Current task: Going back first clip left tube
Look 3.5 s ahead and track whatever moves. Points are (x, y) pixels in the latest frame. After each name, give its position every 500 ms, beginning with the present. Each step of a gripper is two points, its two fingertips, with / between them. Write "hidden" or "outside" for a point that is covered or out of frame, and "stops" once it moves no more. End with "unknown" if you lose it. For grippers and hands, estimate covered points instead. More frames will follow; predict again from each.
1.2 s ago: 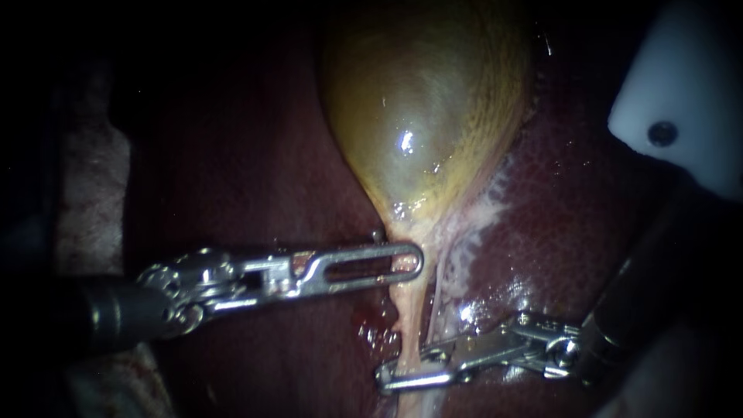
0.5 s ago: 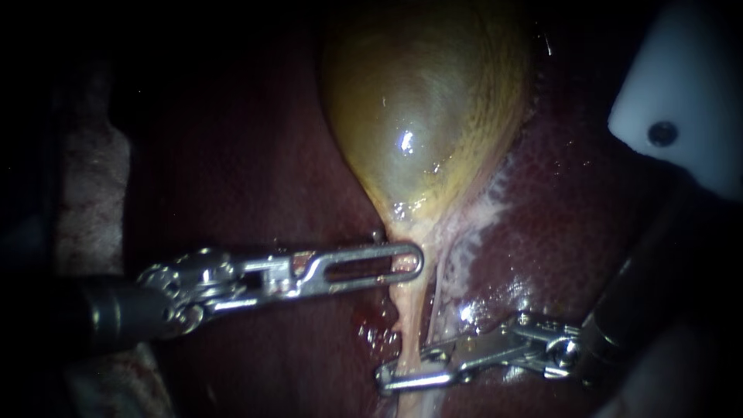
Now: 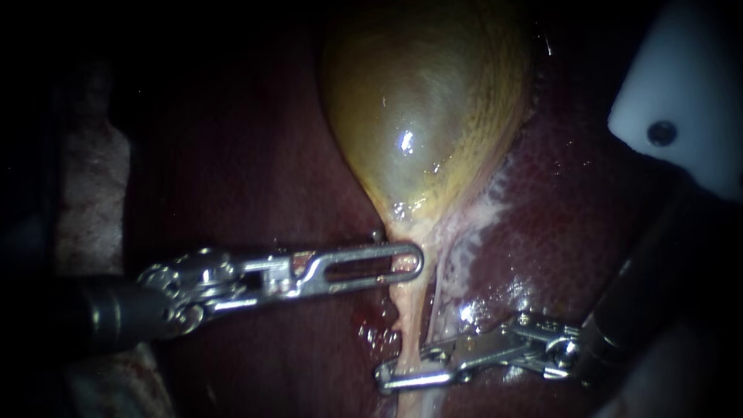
right gripper: (378, 369)/(382, 387) (384, 358)/(396, 397) (409, 339)/(412, 390) (433, 313)/(437, 372) (455, 286)/(466, 350) (474, 275)/(484, 342) stops

